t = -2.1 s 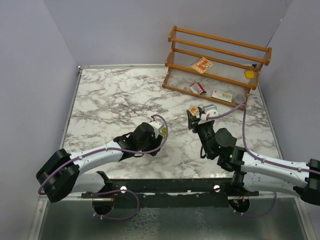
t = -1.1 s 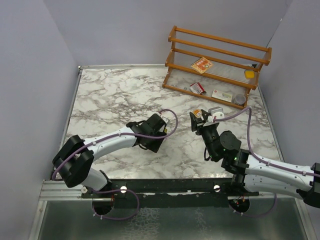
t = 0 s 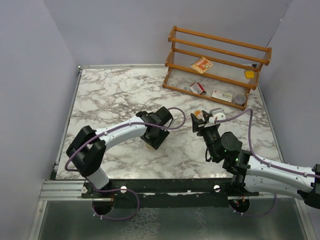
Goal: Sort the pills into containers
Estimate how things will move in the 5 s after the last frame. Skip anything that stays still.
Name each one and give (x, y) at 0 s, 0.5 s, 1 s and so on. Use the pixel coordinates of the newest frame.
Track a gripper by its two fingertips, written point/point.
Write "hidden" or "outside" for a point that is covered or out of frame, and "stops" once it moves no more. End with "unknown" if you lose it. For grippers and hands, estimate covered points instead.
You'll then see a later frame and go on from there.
clear pill bottle: (153, 142) (154, 140) (153, 140) (153, 140) (154, 138) (154, 136) (154, 137) (154, 139) (155, 138) (155, 137) (154, 135)
bottle cap with orange label: (198, 115) (199, 115) (200, 116) (201, 116) (201, 116) stops
robot's left gripper: (149, 143)/(156, 148) (149, 141)/(156, 146) (148, 140)/(155, 146) (149, 140)/(155, 145) (149, 139)/(155, 145) (149, 136)/(156, 142) (148, 137)/(155, 143) (149, 140)/(155, 145) (150, 140)/(156, 145) (150, 138)/(157, 144) (149, 136)/(156, 141)
robot's right gripper: (193, 112)/(200, 111) (194, 113)/(201, 111) (195, 113)/(202, 112) (195, 113)/(202, 111) (196, 113)/(203, 112) (196, 113)/(203, 112) stops

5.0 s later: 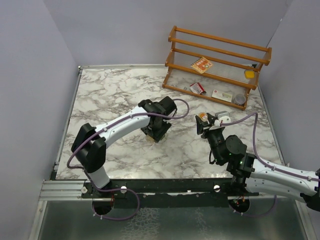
clear pill bottle: (154, 134) (154, 133) (154, 130) (157, 132) (162, 135) (164, 135) (166, 134) (169, 133) stops
bottle cap with orange label: (203, 117) (195, 115) (183, 111) (178, 115) (180, 115) (174, 107) (178, 116) (182, 125) (181, 127) (178, 128) (176, 127)
robot's left gripper: (149, 136)/(156, 141) (147, 132)/(155, 137) (144, 125)/(152, 131) (158, 131)/(163, 141) (163, 132)/(166, 142) (163, 131)/(167, 142) (168, 131)/(170, 142) (170, 129)/(173, 140) (171, 128)/(174, 139) stops
robot's right gripper: (198, 115)/(205, 113) (196, 112)/(203, 110) (181, 105)/(188, 101) (170, 118)/(174, 111) (171, 127)/(175, 119) (176, 92)/(179, 86) (179, 116)/(180, 108) (179, 129)/(178, 121) (178, 131)/(177, 123) (175, 132)/(173, 124) (173, 132)/(172, 124)

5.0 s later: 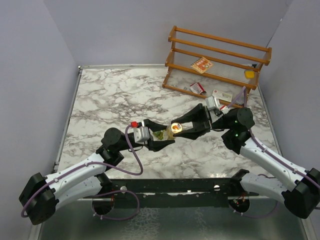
clear pill bottle: (171, 133) (170, 133) (170, 134) (170, 133) (170, 134) (168, 134) (168, 132) (167, 130) (166, 126) (166, 121) (166, 113)
bottle cap with orange label: (176, 127) (175, 128) (175, 127) (174, 127) (174, 128) (174, 128) (172, 127) (171, 125) (170, 120) (170, 115) (169, 106)
robot's left gripper: (173, 129)/(175, 140) (172, 130)/(174, 141) (171, 131)/(173, 142) (172, 131)/(174, 142) (171, 130)/(173, 142) (169, 130)/(172, 142) (169, 129)/(172, 140) (168, 127)/(171, 138) (168, 122)/(172, 133) (167, 118)/(171, 129) (166, 110)/(172, 120)
robot's right gripper: (173, 132)/(172, 124) (173, 132)/(171, 124) (172, 130)/(171, 122) (172, 131)/(170, 123) (171, 132)/(170, 124) (171, 132)/(170, 124) (168, 132)/(167, 123) (168, 130)/(167, 121) (167, 124)/(167, 116) (166, 118)/(166, 110) (165, 110)/(167, 102)

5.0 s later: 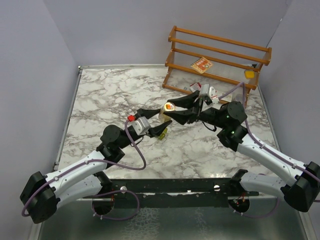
clear pill bottle: (166, 113) (167, 106) (167, 102) (167, 100) (169, 100) (174, 109) (176, 109) (174, 105) (169, 104) (172, 121) (175, 141)
bottle cap with orange label: (169, 106) (169, 99) (169, 94) (170, 92) (171, 93) (177, 102) (178, 104) (175, 101) (171, 99) (173, 117) (176, 137)
robot's left gripper: (166, 111)/(172, 120) (167, 102)/(174, 111) (167, 99)/(175, 106) (167, 97)/(176, 104) (169, 98)/(177, 105) (175, 104)/(182, 112) (175, 104)/(182, 112) (171, 102)/(179, 109) (167, 100)/(175, 108) (173, 117)/(179, 127) (179, 142)/(179, 154)
robot's right gripper: (165, 110)/(167, 103) (162, 101)/(166, 95) (162, 97)/(167, 91) (163, 93)/(169, 88) (164, 94)/(171, 89) (164, 100)/(172, 93) (165, 104)/(175, 95) (168, 108)/(181, 96) (179, 111)/(191, 98) (186, 124)/(193, 110) (180, 142)/(182, 126)

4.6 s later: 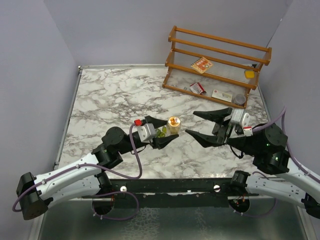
clear pill bottle: (174, 126) (176, 144) (175, 151) (175, 151) (175, 151) (175, 150) (174, 143) (172, 136) (170, 129) (168, 121) (167, 116)
bottle cap with orange label: (174, 121) (176, 141) (176, 147) (176, 148) (177, 148) (177, 146) (175, 139) (174, 132) (172, 124) (169, 116) (167, 111)
robot's left gripper: (174, 123)/(179, 134) (179, 143)/(179, 155) (179, 148)/(178, 161) (179, 148)/(178, 161) (179, 148)/(178, 160) (178, 146)/(178, 158) (177, 141)/(178, 152) (173, 133)/(176, 144) (172, 126)/(176, 136) (169, 118)/(175, 127) (167, 113)/(174, 121)
robot's right gripper: (185, 128)/(192, 113) (180, 144)/(181, 129) (182, 157)/(180, 139) (176, 158)/(174, 143) (175, 156)/(174, 144) (174, 153)/(173, 143) (172, 146)/(173, 137) (171, 137)/(172, 129) (168, 129)/(171, 121) (164, 120)/(168, 113) (162, 115)/(167, 108)

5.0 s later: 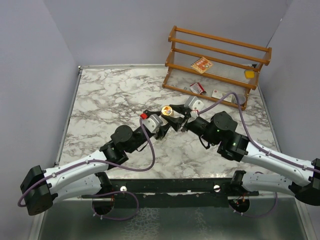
clear pill bottle: (166, 116) (167, 112) (167, 111) (168, 111) (169, 112) (170, 114) (167, 115) (170, 106) (173, 98) (170, 97) (167, 99)
bottle cap with orange label: (167, 110) (167, 107) (167, 106) (168, 106) (169, 107) (170, 109) (166, 110) (169, 102) (172, 94) (170, 93) (167, 94)
robot's left gripper: (167, 112)/(174, 120) (166, 109)/(174, 117) (167, 108)/(174, 115) (168, 109)/(175, 116) (169, 109)/(176, 116) (169, 111)/(176, 119) (162, 115)/(169, 123) (152, 110)/(168, 124) (140, 115)/(157, 126) (136, 116)/(154, 125) (133, 117)/(151, 125)
robot's right gripper: (162, 114)/(167, 108) (162, 111)/(168, 105) (163, 109)/(168, 104) (162, 111)/(170, 103) (163, 110)/(171, 103) (165, 112)/(172, 105) (159, 115)/(165, 108) (162, 106)/(170, 100) (172, 93)/(180, 90) (166, 97)/(173, 93) (163, 97)/(168, 93)

